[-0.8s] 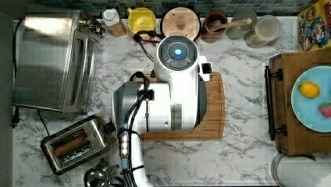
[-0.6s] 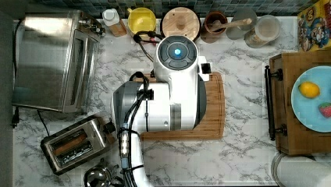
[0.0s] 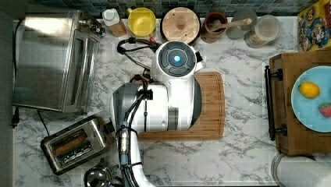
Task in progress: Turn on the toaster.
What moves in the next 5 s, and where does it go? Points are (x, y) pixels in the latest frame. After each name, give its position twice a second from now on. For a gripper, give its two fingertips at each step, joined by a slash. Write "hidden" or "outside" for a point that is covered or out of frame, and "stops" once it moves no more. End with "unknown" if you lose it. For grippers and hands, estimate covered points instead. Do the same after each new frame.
gripper: (163, 83)/(159, 81) (142, 105)/(137, 105) (119, 121)/(114, 122) (109, 124)/(104, 125) (106, 118)/(101, 120) (109, 119)/(105, 121) (114, 123)/(109, 124) (116, 124)/(112, 125) (117, 123)/(113, 124) stops

